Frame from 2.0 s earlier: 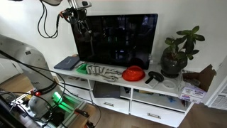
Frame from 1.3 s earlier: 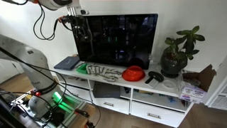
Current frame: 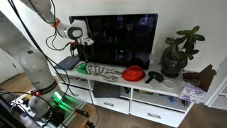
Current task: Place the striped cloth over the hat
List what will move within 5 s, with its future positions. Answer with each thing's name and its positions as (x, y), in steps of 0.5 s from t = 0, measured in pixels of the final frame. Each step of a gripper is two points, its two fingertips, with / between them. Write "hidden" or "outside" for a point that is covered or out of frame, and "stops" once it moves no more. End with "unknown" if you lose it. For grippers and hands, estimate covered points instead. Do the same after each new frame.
gripper: (88, 63)/(87, 59) (88, 64)/(87, 60) (88, 69)/(88, 65) (90, 73)/(91, 69) (92, 72)/(94, 67) (94, 71)/(95, 67) (94, 70)/(95, 67) (95, 68)/(95, 66) (95, 67)/(95, 66) (95, 68)/(95, 68) (96, 62)/(96, 62)

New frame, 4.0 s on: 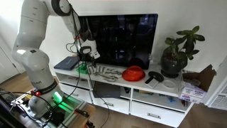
grey and white striped cloth: (104, 73) (104, 72) (105, 71) (108, 68) (112, 66) (116, 66) (121, 64) (127, 63) (129, 64) (131, 64) (133, 65)
gripper: (95, 67)/(95, 66) (95, 68)/(95, 68) (96, 62)/(96, 62) (105, 52)/(105, 52) (115, 48)/(115, 48) (115, 48)/(115, 48) (128, 42)/(128, 42) (135, 38)/(135, 38) (138, 39)/(138, 39) (144, 41)/(144, 41) (144, 41)/(144, 41)

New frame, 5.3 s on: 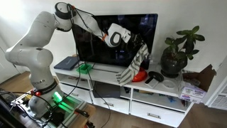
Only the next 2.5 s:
grey and white striped cloth: (133, 66) (134, 68) (135, 71) (137, 74) stops
gripper: (144, 43)/(144, 43) (148, 48)/(148, 48) (150, 55)/(151, 53) (145, 56)/(147, 51) (136, 53)/(138, 48) (127, 51)/(127, 47)

